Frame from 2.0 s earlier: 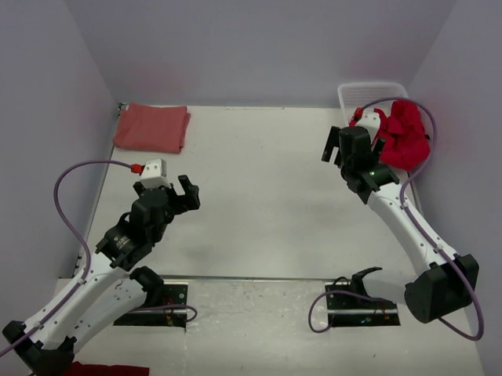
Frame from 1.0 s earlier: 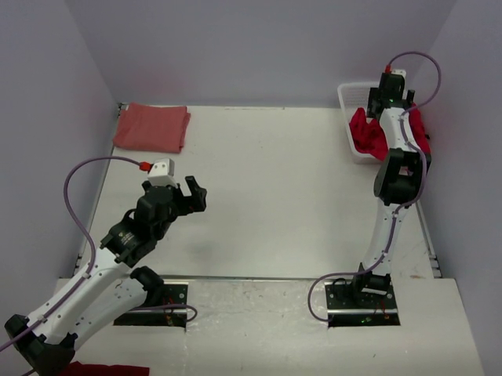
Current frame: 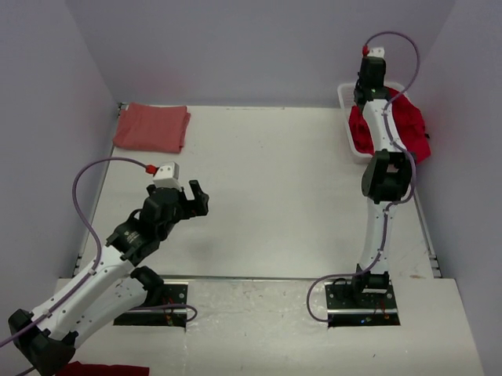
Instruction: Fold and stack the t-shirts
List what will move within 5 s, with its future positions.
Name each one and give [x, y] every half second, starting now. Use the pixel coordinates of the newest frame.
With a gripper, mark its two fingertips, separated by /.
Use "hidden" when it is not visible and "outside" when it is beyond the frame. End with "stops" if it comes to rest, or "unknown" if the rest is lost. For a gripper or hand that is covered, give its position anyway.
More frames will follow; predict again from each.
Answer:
crimson t-shirt: [390, 127] [358, 35] [366, 139] [325, 165] [275, 171] [275, 171] [275, 171] [276, 170] [278, 170] [277, 169] [271, 167]
robot's left gripper: [180, 198]/[207, 196] [178, 199]/[205, 195] [169, 194]/[197, 189] [163, 194]/[190, 189] [202, 195]/[223, 195] [230, 154]/[246, 155] [218, 169]/[223, 170] [225, 170]/[233, 171] [233, 165]/[237, 166] stops
robot's right gripper: [376, 92]/[376, 92] outside [384, 8]/[384, 8] [220, 91]/[243, 71] [321, 111]/[352, 112] [302, 161]/[323, 165] [299, 164]/[321, 167] [299, 176]/[321, 179] [303, 192]/[325, 195] [309, 211]/[320, 212] [314, 217]/[316, 217]

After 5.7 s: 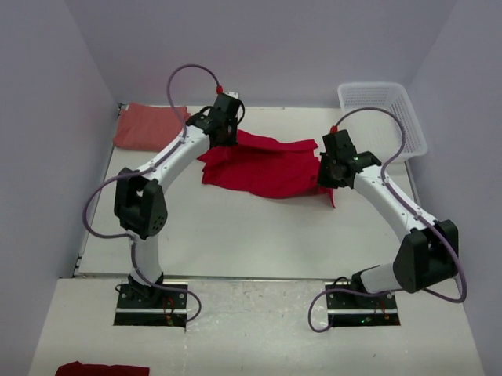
crimson t-shirt: [264, 165] [250, 161] [236, 158] [263, 167] [311, 183] [277, 185] [264, 187] stops
robot's left gripper: [229, 142]/[229, 142] [201, 120]/[201, 120] [103, 86]/[103, 86] [122, 114]/[122, 114] [187, 190]/[187, 190] [178, 188]/[180, 187] [195, 180]/[195, 180] [211, 185]/[211, 185] [201, 188]/[205, 188] stops
robot's right gripper: [321, 184]/[321, 184] [337, 157]/[337, 157] [373, 121]/[373, 121] [405, 111]/[405, 111] [319, 82]/[319, 82] [287, 112]/[287, 112] [293, 128]/[315, 125] [293, 169]/[314, 168] [283, 198]/[304, 197] [282, 225]/[303, 225] [294, 228]/[298, 228]

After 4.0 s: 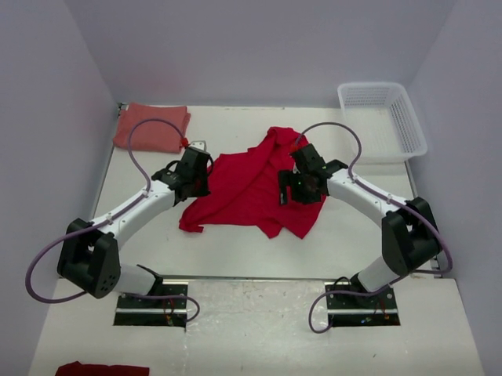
crimson t-shirt: [264, 188] [263, 187] [261, 187] [259, 184] [257, 180] stops
robot's left gripper: [201, 190]/[205, 190] [200, 191]/[202, 191] [198, 189]/[201, 188] [199, 196]/[202, 196] [197, 194]/[200, 194] [199, 202]/[201, 202] stops
robot's right gripper: [281, 203]/[302, 202] [283, 227]/[302, 227] [296, 227]/[296, 227] [296, 210]/[297, 210] [285, 158]/[304, 157] [290, 172]/[305, 170] [273, 165]/[284, 164] [277, 168]/[287, 167] [284, 171]/[294, 170] [277, 152]/[286, 154] [275, 170]/[282, 174]

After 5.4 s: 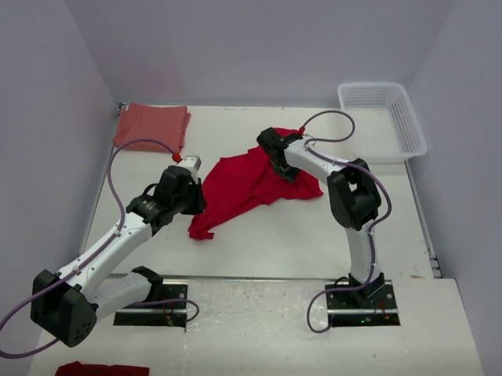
robot's left gripper: [203, 203]/[206, 204] [205, 205]/[207, 205] [206, 205]/[209, 205] [206, 205]/[209, 205] [207, 205]/[209, 205] [207, 205]/[209, 205] [201, 207]/[210, 207] [208, 224]/[216, 224] [211, 233]/[222, 233] [208, 225]/[218, 225] [216, 210]/[227, 213]
robot's right gripper: [287, 175]/[293, 179] [292, 167]/[298, 171] [301, 179]/[305, 182] [299, 173]/[304, 176] [298, 177]/[302, 180] [300, 176]/[301, 177] [299, 172]/[299, 172] [295, 171]/[295, 171] stops

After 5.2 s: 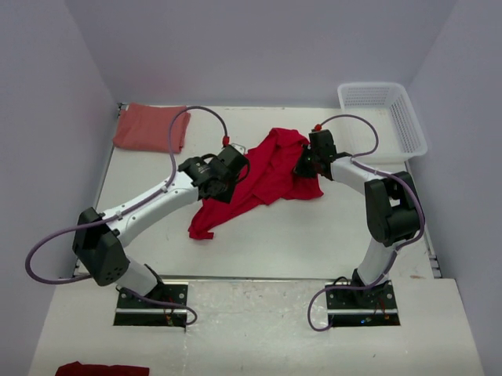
crimson t-shirt: [256, 179] [256, 179] [256, 179] [256, 179] [256, 179] [256, 179] [256, 179] [257, 178] [263, 173] [262, 157] [253, 150]
robot's left gripper: [215, 194]/[225, 198] [210, 219]/[218, 225] [216, 230]/[223, 235] [211, 232]/[219, 238] [209, 227]/[217, 233] [210, 230]/[215, 234] [210, 234]/[213, 236] [209, 234]/[209, 234] [214, 175]/[214, 175] [168, 146]/[168, 146] [123, 133]/[123, 133]
robot's right gripper: [292, 172]/[292, 172] [291, 173]/[291, 173] [291, 173]/[291, 173] [291, 174]/[291, 174] [291, 174]/[291, 174] [291, 174]/[291, 174] [291, 174]/[291, 174] [291, 174]/[291, 174] [301, 159]/[301, 159] [344, 94]/[344, 94] [396, 72]/[396, 72]

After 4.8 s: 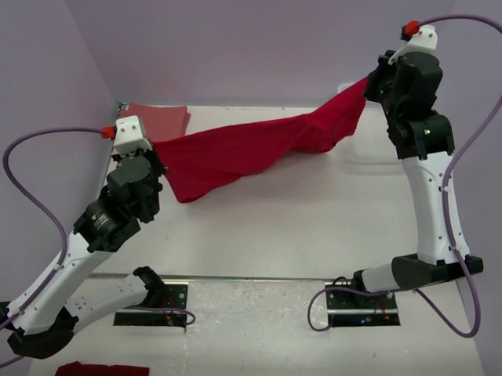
crimson t-shirt: [255, 145] [262, 160] [317, 195] [281, 157] [262, 103] [272, 122] [267, 169] [256, 168] [262, 99] [279, 148] [251, 136]
robot's left gripper: [147, 144]/[147, 144] [113, 119]/[113, 119] [148, 99]/[148, 99] [163, 78]/[163, 78] [137, 47]/[137, 47] [108, 47]/[108, 47] [123, 59]/[123, 59] [164, 111]/[164, 111] [146, 71]/[146, 71] [134, 56]/[134, 56] [171, 39]/[171, 39]
robot's right gripper: [372, 74]/[372, 74] [431, 71]/[431, 71] [494, 95]/[494, 95] [381, 24]/[381, 24] [378, 18]/[378, 18] [434, 43]/[434, 43] [410, 50]/[410, 50] [337, 63]/[337, 63] [377, 38]/[377, 38] [409, 39]/[409, 39] [343, 15]/[343, 15]

